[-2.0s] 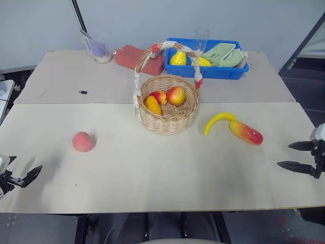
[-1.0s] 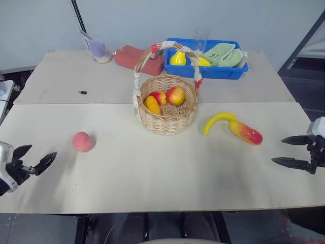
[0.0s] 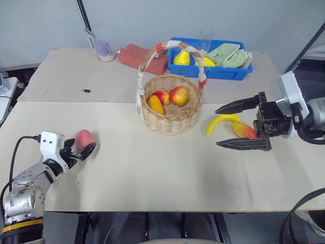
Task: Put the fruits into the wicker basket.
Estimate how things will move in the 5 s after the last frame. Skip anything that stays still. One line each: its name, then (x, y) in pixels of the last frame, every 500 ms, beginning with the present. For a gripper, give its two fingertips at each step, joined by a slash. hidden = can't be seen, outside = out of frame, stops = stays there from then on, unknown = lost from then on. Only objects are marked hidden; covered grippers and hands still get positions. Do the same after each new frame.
pink peach: (83, 141) (85, 139) (153, 103) (180, 103) (181, 111) stops
long red-yellow mango: (247, 133) (247, 133) (247, 133) (247, 133) (247, 133) (247, 133) (247, 136) (174, 96) (165, 105) (165, 109) (166, 110)
left gripper: (76, 139)/(96, 143) (78, 136)/(96, 138) (147, 97)/(163, 108) (167, 86)/(181, 105) (170, 107)/(176, 136) (173, 123)/(174, 154) (165, 116)/(168, 148) (136, 110)/(146, 138) (134, 108)/(146, 136) (140, 115)/(150, 145) (147, 120)/(154, 151)
right gripper: (215, 112)/(216, 143) (215, 112)/(215, 143) (232, 106)/(225, 135) (238, 104)/(229, 130) (255, 117)/(242, 136) (253, 129)/(242, 142) (255, 133)/(244, 144) (184, 95)/(172, 109) (176, 84)/(161, 102) (210, 105)/(197, 124) (226, 114)/(212, 127)

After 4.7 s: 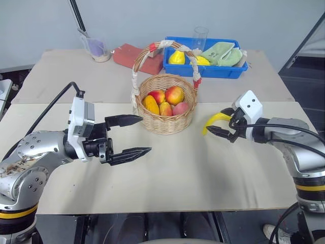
pink peach: (181, 109) (181, 109) (181, 109) (181, 109) (181, 109) (181, 109) (181, 109) (181, 109) (181, 109) (201, 108) (220, 106)
long red-yellow mango: (166, 110) (166, 110) (166, 110) (166, 110) (166, 110) (166, 110) (166, 110) (166, 110) (167, 109) (188, 105) (209, 101)
yellow banana: (222, 121) (222, 121) (217, 121) (204, 123) (175, 109) (157, 94) (162, 98) (162, 98) (162, 97) (187, 93) (212, 88)
wicker basket: (168, 97) (168, 97) (168, 97) (168, 97) (168, 97) (168, 97) (168, 97) (168, 97) (167, 95) (191, 91) (215, 87)
left gripper: (144, 118)/(152, 148) (149, 120)/(155, 152) (145, 120)/(152, 151) (127, 115)/(139, 142) (117, 109)/(130, 134) (113, 101)/(128, 125) (122, 102)/(137, 127) (131, 97)/(145, 124) (135, 97)/(148, 124) (139, 93)/(152, 119) (142, 88)/(156, 115)
right gripper: (220, 111)/(206, 127) (229, 116)/(217, 127) (230, 118)/(221, 125) (219, 117)/(215, 121) (193, 100)/(186, 106) (176, 81)/(166, 90) (196, 94)/(186, 106) (207, 74)/(189, 84) (199, 77)/(189, 79) (223, 80)/(210, 80) (247, 82)/(231, 80)

